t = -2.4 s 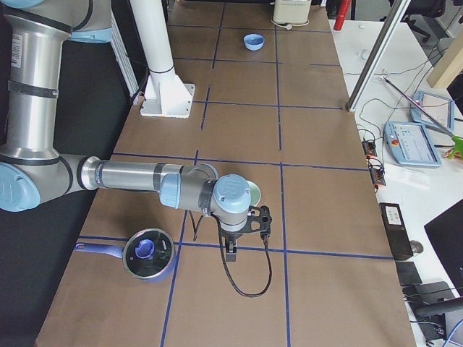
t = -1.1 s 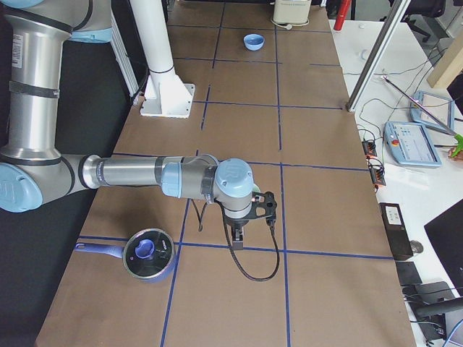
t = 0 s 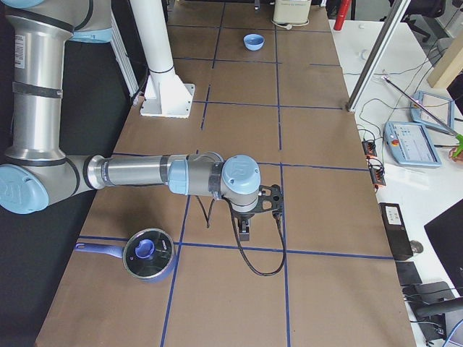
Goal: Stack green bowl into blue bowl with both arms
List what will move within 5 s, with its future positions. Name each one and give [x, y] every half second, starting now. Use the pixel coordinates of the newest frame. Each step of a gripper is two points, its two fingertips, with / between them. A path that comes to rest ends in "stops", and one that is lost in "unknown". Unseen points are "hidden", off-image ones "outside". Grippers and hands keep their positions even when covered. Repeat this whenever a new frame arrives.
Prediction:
blue bowl: [254, 42] [254, 42] [254, 42] [254, 42] [255, 49] [255, 58] [249, 78] [243, 92] [240, 96] stops
robot's left gripper: [256, 12]/[255, 16] [253, 28]/[254, 34] [251, 35]/[252, 41] [250, 39]/[251, 42] [250, 39]/[250, 39] [254, 47]/[254, 47] [244, 77]/[244, 78] [237, 90]/[237, 90] [236, 90]/[237, 92] [241, 73]/[246, 79] [241, 58]/[246, 64]

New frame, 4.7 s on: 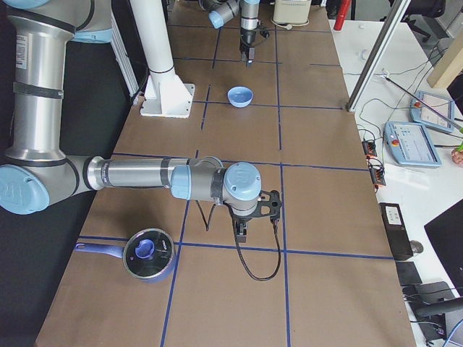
green bowl: hidden hidden [247, 194] [247, 194] [247, 193] [251, 182] [255, 170] [259, 153] [262, 123] [266, 92] [257, 84]
robot's left gripper: [242, 64]/[247, 70] [241, 52]/[246, 58] [240, 37]/[242, 43] [239, 32]/[240, 39] [239, 32]/[240, 39] [239, 32]/[240, 39] [239, 32]/[240, 39] [240, 34]/[240, 42] [245, 26]/[244, 36] [252, 18]/[250, 27] [258, 14]/[255, 23]
robot's right gripper: [243, 208]/[242, 235] [246, 208]/[244, 233] [247, 209]/[244, 232] [243, 207]/[240, 228] [241, 208]/[238, 228] [244, 209]/[243, 217] [246, 202]/[246, 203] [258, 169]/[258, 170] [268, 132]/[268, 133] [267, 105]/[267, 106] [254, 94]/[254, 95]

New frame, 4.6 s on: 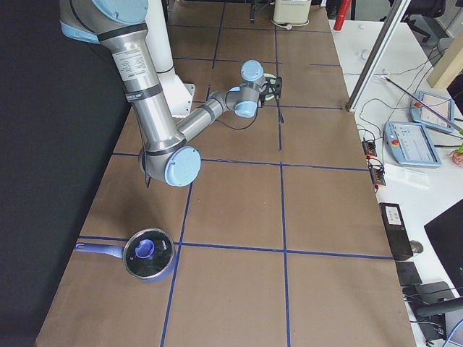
green bowl: [266, 86] [255, 83] [246, 84] [242, 90] [241, 93] stops
robot's left gripper: [254, 16]/[251, 26] [259, 14]/[256, 23] [261, 11]/[258, 20] [261, 11]/[258, 20] [261, 11]/[258, 20] [264, 7]/[260, 14] outside/[262, 3] outside/[262, 0] stops
robot's right gripper: [264, 101]/[264, 102] [251, 94]/[251, 95] [243, 96]/[243, 97] [242, 94]/[241, 99] [241, 86]/[238, 100] [251, 94]/[250, 109] [256, 114]/[259, 129] [263, 146]/[268, 163] [267, 195]/[274, 218] [256, 232]/[261, 259] [243, 241]/[245, 268]

